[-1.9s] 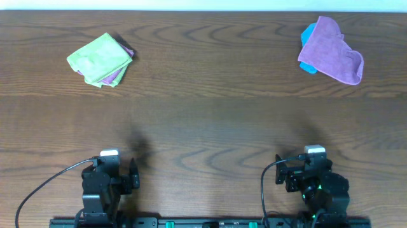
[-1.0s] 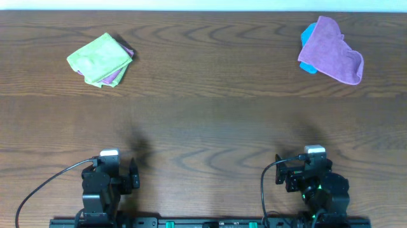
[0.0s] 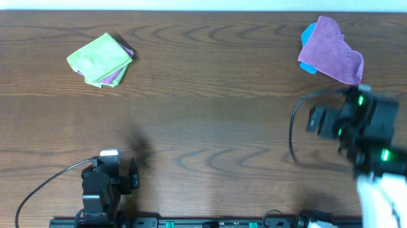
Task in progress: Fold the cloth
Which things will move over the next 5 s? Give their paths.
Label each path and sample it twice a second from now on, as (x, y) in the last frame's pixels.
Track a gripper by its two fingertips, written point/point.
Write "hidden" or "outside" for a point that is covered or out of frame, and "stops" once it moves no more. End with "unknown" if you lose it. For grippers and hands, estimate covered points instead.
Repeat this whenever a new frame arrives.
purple cloth: (331, 53) (331, 53) (331, 53) (331, 53) (331, 53) (330, 52) (324, 51) (290, 68) (258, 88) (238, 102) (218, 116)
robot's right gripper: (313, 107)/(349, 115) (341, 67)/(374, 79) (360, 60)/(390, 73) (355, 70)/(378, 82) (352, 70)/(368, 79) (356, 74)/(356, 74) (348, 51)/(348, 51) (295, 59)/(295, 59) (207, 88)/(207, 88) (246, 72)/(263, 66) (268, 86)/(298, 88)

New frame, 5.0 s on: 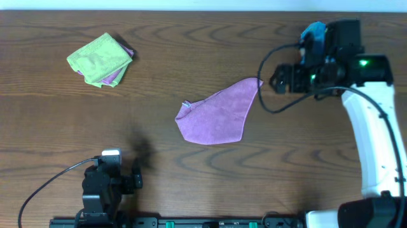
purple cloth: (218, 116) (218, 116) (218, 116) (218, 116) (214, 117) (225, 127) (229, 132) stops
robot's left gripper: (107, 160)/(138, 159) (112, 158)/(142, 158) (113, 159)/(142, 157) (113, 159)/(142, 157) (113, 158)/(142, 157) (114, 160)/(141, 154) (121, 159)/(146, 152) stops
robot's right gripper: (268, 86)/(298, 88) (243, 127)/(259, 131) (231, 133)/(246, 136) (230, 132)/(243, 136) (229, 132)/(229, 132) (257, 131)/(267, 135) (260, 133)/(277, 139) (233, 112)/(244, 114) (201, 105)/(212, 106) (197, 122)/(208, 122) (198, 124)/(209, 124)

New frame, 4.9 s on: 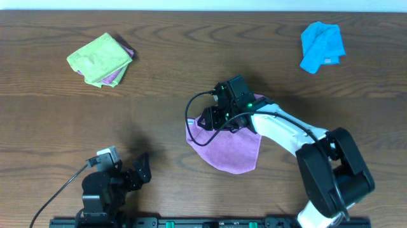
purple cloth: (229, 132) (229, 131) (228, 131) (228, 130) (215, 123) (198, 111) stops
robot's left gripper: (122, 160)/(147, 154) (122, 160)/(147, 154) (121, 160)/(146, 154) (121, 160)/(146, 154) (121, 160)/(146, 154) (121, 160)/(146, 154) (121, 160)/(146, 154) (111, 130)/(142, 123) (127, 111)/(154, 104) (144, 98)/(166, 91) (149, 102)/(171, 94)
robot's right gripper: (198, 123)/(210, 124) (195, 119)/(205, 119) (195, 117)/(205, 117) (197, 117)/(201, 117) (185, 94)/(185, 94) (198, 63)/(210, 62) (202, 80)/(228, 82) (212, 105)/(238, 103) (209, 125)/(232, 124) stops

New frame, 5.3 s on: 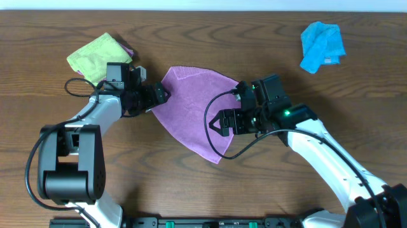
purple cloth: (199, 109) (200, 110) (203, 111) (206, 117) (204, 119) (203, 121) (203, 121) (202, 110) (197, 57) (200, 68) (201, 86)
robot's left gripper: (148, 102)/(170, 94) (153, 102)/(170, 96) (162, 106)/(163, 106) (163, 127)/(164, 127) (164, 132)/(164, 132) (163, 130)/(164, 130) (164, 130)/(164, 130) (164, 110)/(164, 110) (157, 32)/(157, 32) (157, 62)/(157, 61) (159, 101)/(160, 101)
robot's right gripper: (210, 125)/(232, 123) (210, 125)/(233, 123) (212, 128)/(235, 127) (219, 149)/(242, 150) (222, 159)/(245, 161) (221, 155)/(241, 158) (230, 165)/(231, 165) (230, 124)/(230, 124) (242, 51)/(242, 51) (246, 59)/(246, 59) (248, 90)/(248, 90)

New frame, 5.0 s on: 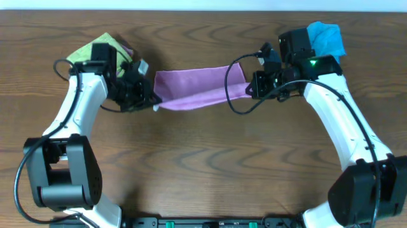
purple cloth: (201, 87) (200, 107) (198, 120) (196, 110) (196, 106) stops
robot's left gripper: (160, 104)/(160, 104) (164, 136)/(164, 136) (162, 146)/(163, 146) (156, 119)/(156, 119) (154, 106)/(155, 106) (155, 99)/(155, 99) (146, 105)/(156, 100) (140, 103)/(156, 95) (167, 88)/(167, 88) (170, 105)/(171, 105) (170, 105)/(171, 105)
robot's right gripper: (248, 92)/(248, 92) (251, 129)/(251, 129) (250, 138)/(250, 138) (244, 111)/(244, 111) (240, 99)/(240, 99) (238, 94)/(238, 94) (241, 105)/(244, 105) (235, 95)/(260, 94) (245, 92)/(270, 97) (237, 95)/(258, 103) (228, 98)/(246, 106)

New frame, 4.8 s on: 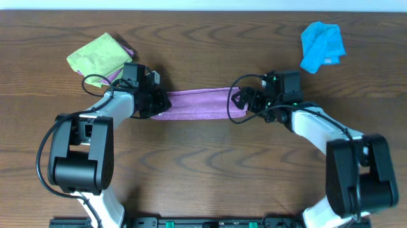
purple cloth: (198, 104) (197, 104) (195, 103) (194, 101) (191, 100) (186, 101) (181, 102) (179, 103) (177, 103) (168, 111) (168, 114)
robot's left gripper: (170, 105)/(171, 105) (170, 105)/(171, 105) (170, 105)/(170, 105) (170, 105)/(171, 105) (170, 105)/(171, 104) (170, 104)/(171, 104) (158, 92)/(158, 92) (141, 86)/(142, 86) (141, 86)/(142, 86) (141, 86)/(142, 85) (138, 85)/(138, 85)
robot's right gripper: (232, 98)/(252, 107) (222, 99)/(237, 105) (228, 99)/(228, 99) (223, 88)/(223, 88) (208, 91)/(208, 91) (188, 90)/(188, 90) (178, 100)/(178, 100) (172, 100)/(172, 100) (166, 103)/(170, 102) (147, 112)/(158, 109) (150, 105)/(162, 102)

